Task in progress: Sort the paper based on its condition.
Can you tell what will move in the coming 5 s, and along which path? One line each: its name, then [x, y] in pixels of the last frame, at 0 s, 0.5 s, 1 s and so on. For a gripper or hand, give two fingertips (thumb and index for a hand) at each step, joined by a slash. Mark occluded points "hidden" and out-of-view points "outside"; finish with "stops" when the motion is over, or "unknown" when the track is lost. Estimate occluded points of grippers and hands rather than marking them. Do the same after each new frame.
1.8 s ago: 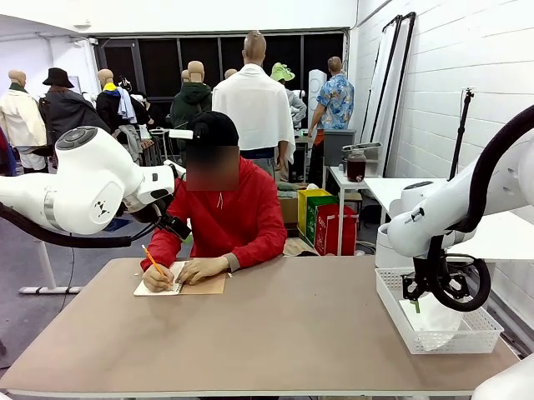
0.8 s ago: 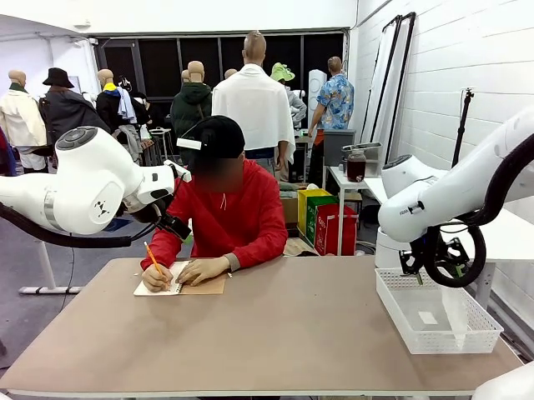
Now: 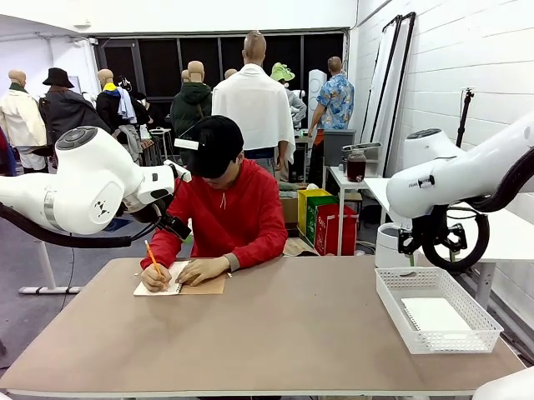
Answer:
orange pencil: [155, 264] [151, 265] [151, 266] [149, 264] [146, 266] [146, 265] [141, 265] [133, 267] [140, 267] stops
hand on the left: [167, 280]/[164, 286] [163, 281]/[162, 287] [163, 281]/[161, 287] [161, 281]/[158, 286] [158, 280]/[156, 286] [157, 280]/[154, 286] [152, 279]/[149, 285] [140, 278]/[136, 283] [149, 278]/[147, 285] stops
robot's right gripper: [448, 262]/[412, 263] [417, 246]/[384, 247] [372, 246]/[346, 246] [360, 250]/[338, 256] [349, 242]/[327, 249] stops

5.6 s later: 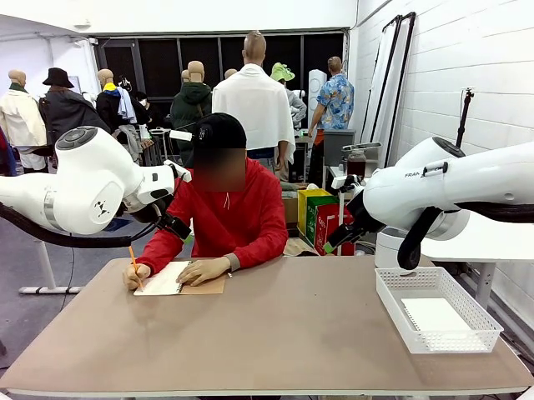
orange pencil: [136, 267] [133, 267] [148, 269] [160, 262] [173, 254] [212, 247] [244, 276] stops
hand on the left: [142, 277]/[139, 284] [139, 277]/[134, 284] [147, 279]/[142, 283] [159, 267]/[154, 272] [171, 256]/[167, 262] [191, 243]/[193, 251] [170, 281]/[164, 290] [170, 281]/[166, 290] [170, 280]/[168, 289] [170, 280]/[170, 289] [174, 279]/[170, 289]
hand on the right: [185, 267]/[176, 282] [185, 267]/[176, 282] [193, 267]/[187, 279] [212, 262]/[209, 273] [231, 258]/[231, 267] [213, 244]/[217, 248] [241, 270]/[247, 272] [224, 269]/[226, 274] [207, 268]/[205, 277] [194, 267]/[188, 279] [194, 267]/[188, 280]

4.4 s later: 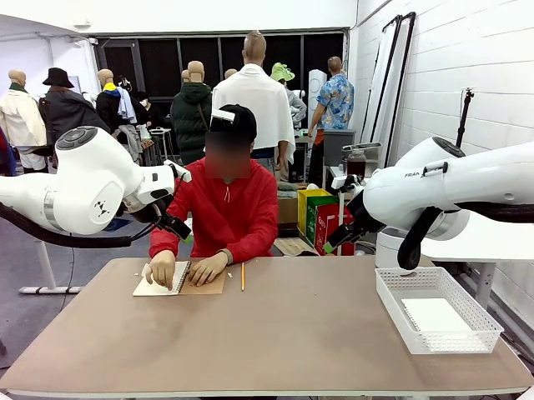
white notebook page: [159, 279] [159, 278] [161, 274] [169, 268] [177, 261] [188, 248] [198, 236] [204, 229] [211, 228] [213, 228] [215, 228]
hand on the left: [169, 280]/[170, 289] [174, 279]/[170, 289] [181, 276]/[175, 286] [193, 267]/[187, 277] [204, 257]/[200, 266] [212, 239]/[212, 247] [215, 219]/[217, 226] [203, 207]/[203, 213] [184, 209]/[182, 215] [190, 213]/[188, 220] [202, 218]/[202, 224]
hand on the right: [194, 267]/[189, 279] [194, 267]/[188, 280] [195, 268]/[189, 281] [198, 270]/[190, 284] [200, 272]/[192, 286] [200, 272]/[191, 286] [200, 272]/[191, 286] [207, 263]/[200, 275] [223, 242]/[220, 249] [228, 236]/[223, 242] [229, 233]/[221, 240]

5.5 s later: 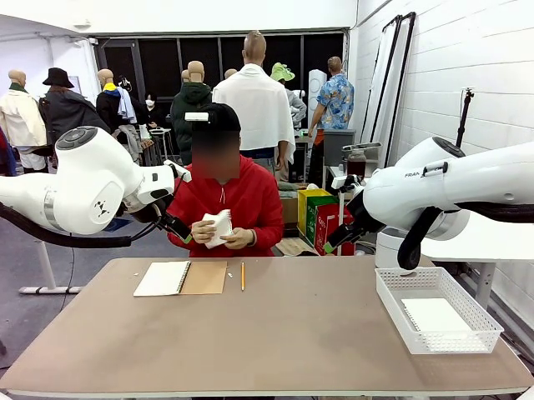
white notebook page: [217, 228] [214, 226] [210, 224] [209, 226] [211, 228] [211, 228] [209, 227] [214, 224] [228, 242] [234, 274] [239, 305]
hand on the left: [214, 222]/[215, 229] [210, 217]/[215, 224] [207, 212]/[214, 218] [210, 209]/[200, 230] [207, 219]/[217, 247] [211, 216]/[215, 224] [204, 217]/[194, 229] [209, 205]/[205, 214] [193, 226]/[184, 246] [192, 233]/[185, 248] [191, 241]/[186, 251]
hand on the right: [231, 230]/[220, 238] [228, 222]/[217, 225] [225, 215]/[213, 213] [212, 216]/[201, 221] [208, 211]/[204, 217] [220, 214]/[201, 231] [214, 208]/[200, 218] [219, 208]/[204, 217] [226, 234]/[220, 240] [232, 244]/[232, 251] [238, 254]/[244, 262]

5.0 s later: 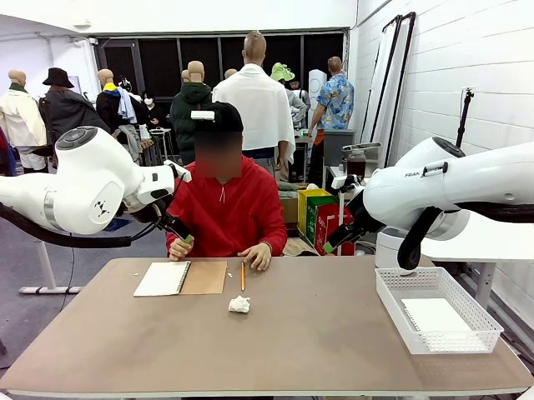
orange pencil: [243, 277] [243, 277] [214, 254] [177, 248] [156, 260] [157, 267] stops
hand on the left: [191, 241]/[186, 251] [190, 242]/[186, 250] [195, 246]/[188, 251] [175, 246]/[173, 253] [166, 269]/[165, 276] [169, 276]/[168, 282] [169, 277]/[168, 283] stops
hand on the right: [238, 254]/[244, 262] [238, 265]/[247, 268] [217, 244]/[220, 249] [197, 239]/[195, 248] [190, 252]/[189, 261] [190, 249]/[190, 258] [194, 250]/[193, 260] [197, 253]/[196, 263] [198, 256]/[194, 267] [187, 262]/[179, 274] [187, 262]/[179, 274]
robot's right gripper: [350, 241]/[327, 248] [349, 241]/[327, 248] [329, 240]/[310, 249] [307, 242]/[292, 253] [306, 241]/[291, 252] [305, 242]/[291, 253] [278, 250]/[265, 263] [255, 265]/[245, 281] [253, 268]/[244, 283] [249, 274]/[240, 290] [243, 286]/[238, 303]

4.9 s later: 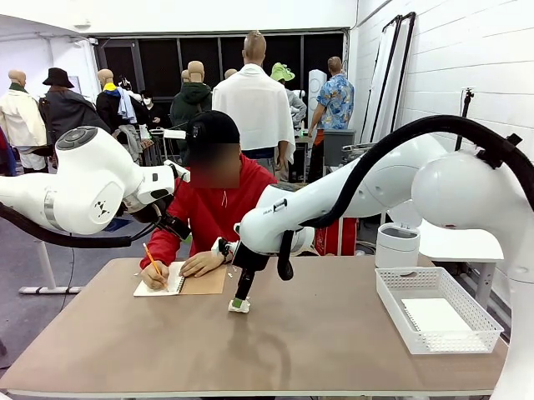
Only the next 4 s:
white notebook page: [239, 305] [239, 305] [239, 305] [240, 304] [241, 301] [242, 299] [260, 291] [290, 279] [321, 267]
orange pencil: [156, 267] [155, 267] [152, 266] [149, 266] [146, 266] [143, 266] [141, 265] [139, 263] [137, 261]
hand on the left: [166, 278]/[164, 284] [165, 278]/[162, 284] [161, 278]/[159, 284] [158, 278]/[156, 284] [155, 278]/[152, 284] [152, 278]/[149, 284] [148, 277]/[144, 282] [143, 275]/[139, 280] [139, 274]/[133, 277]
robot's right gripper: [243, 285]/[237, 302] [245, 288]/[241, 306] [246, 289]/[242, 306] [246, 292]/[241, 308] [244, 300]/[241, 310] [243, 300]/[242, 303] [271, 277]/[270, 278] [332, 264]/[331, 265] [336, 263]/[334, 264]

